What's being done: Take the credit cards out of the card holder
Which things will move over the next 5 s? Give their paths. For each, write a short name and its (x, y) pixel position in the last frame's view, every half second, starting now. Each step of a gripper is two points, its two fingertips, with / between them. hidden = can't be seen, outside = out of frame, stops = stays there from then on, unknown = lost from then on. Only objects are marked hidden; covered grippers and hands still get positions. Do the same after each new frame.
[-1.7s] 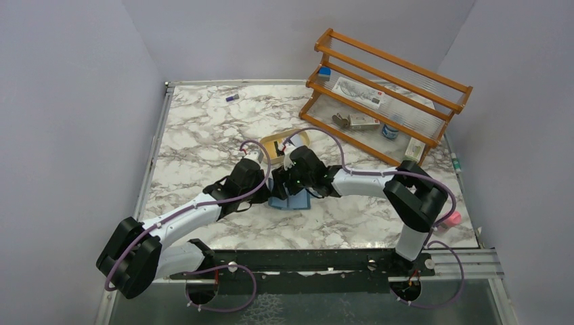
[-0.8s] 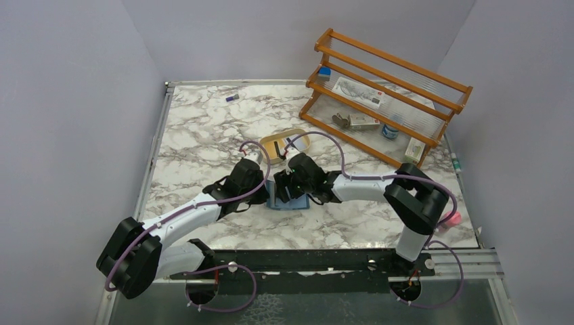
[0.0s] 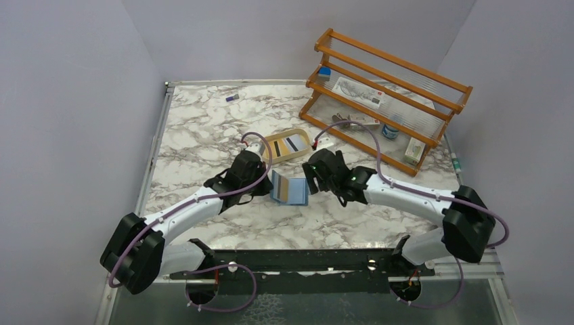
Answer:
gold credit card: (282, 188) (283, 188) (284, 188) (286, 187) (286, 187) (285, 187) (282, 187) (279, 185) (284, 185) (289, 184) (294, 182)
robot's right gripper: (313, 181)/(334, 173) (292, 177)/(311, 168) (286, 196)/(300, 193) (279, 193)/(291, 193) (282, 191)/(295, 190) (278, 188)/(290, 188) (276, 187)/(286, 188) (272, 184)/(280, 187) (267, 188)/(277, 191) (277, 188)/(286, 191) (288, 194)/(289, 194)

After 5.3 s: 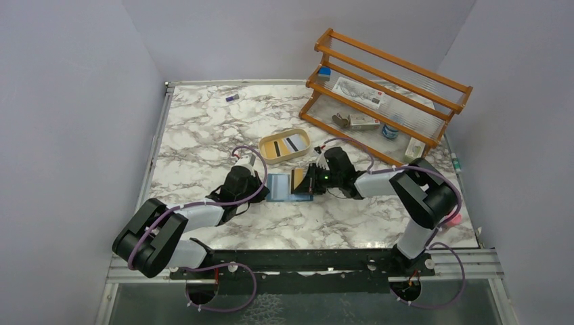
gold credit card: (300, 180) (285, 145) (277, 143) (276, 144) (275, 146) stops
robot's right gripper: (295, 192)/(295, 192) (283, 158)/(283, 158) (277, 155)/(277, 155) (276, 156)/(276, 156) (273, 155)/(278, 153) (279, 144)/(293, 139) (283, 171)/(294, 167) (272, 184)/(277, 183) (272, 180)/(279, 177) (274, 184)/(282, 181) (278, 182)/(286, 179)

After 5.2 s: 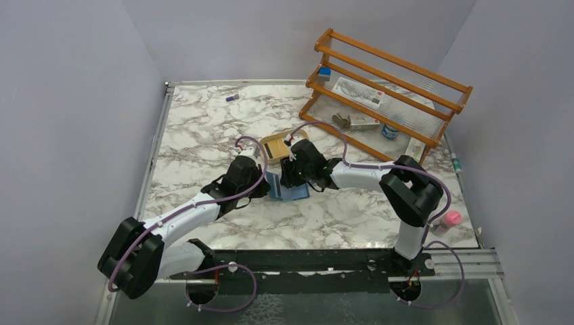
robot's right gripper: (283, 181)/(291, 178) (305, 171)/(315, 167) (290, 173)/(302, 168) (274, 180)/(285, 175) (273, 186)/(283, 180) (278, 189)/(288, 184) (293, 184)/(306, 177) (306, 162)/(322, 154) (277, 185)/(290, 179) (285, 187)/(298, 183) (285, 191)/(296, 188)

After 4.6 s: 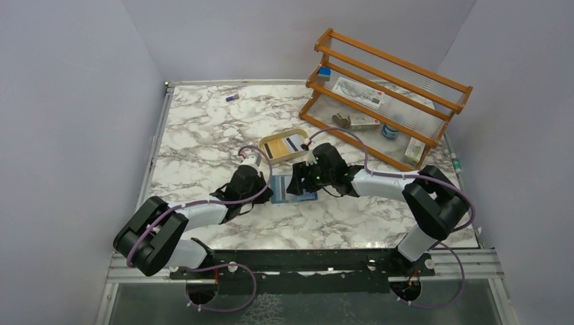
grey credit card: (286, 188) (285, 188) (284, 191) (283, 194) (283, 195) (282, 196) (286, 197) (290, 197) (300, 196) (296, 156) (298, 140)
robot's right gripper: (288, 190)/(300, 186) (283, 192)/(294, 189) (282, 199)/(290, 199) (286, 195)/(293, 201) (283, 189)/(290, 197) (276, 188)/(282, 196) (272, 190)/(279, 197) (281, 189)/(288, 194) (297, 193)/(297, 193) (295, 153)/(295, 153) (295, 138)/(295, 138)

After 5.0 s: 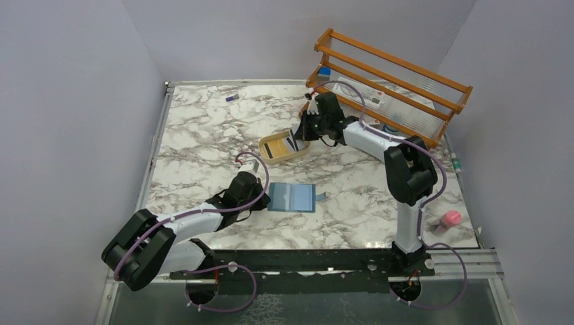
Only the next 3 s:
robot's left gripper: (270, 199)/(270, 199) (271, 197)/(271, 197) (271, 197)/(271, 197) (270, 198)/(270, 198) (269, 194)/(270, 194) (260, 165)/(282, 165) (230, 149)/(254, 147)
robot's right gripper: (295, 138)/(295, 138) (292, 137)/(292, 137) (292, 142)/(295, 142) (296, 129)/(302, 128) (300, 126)/(320, 119) (322, 163)/(341, 156) (331, 176)/(351, 173)

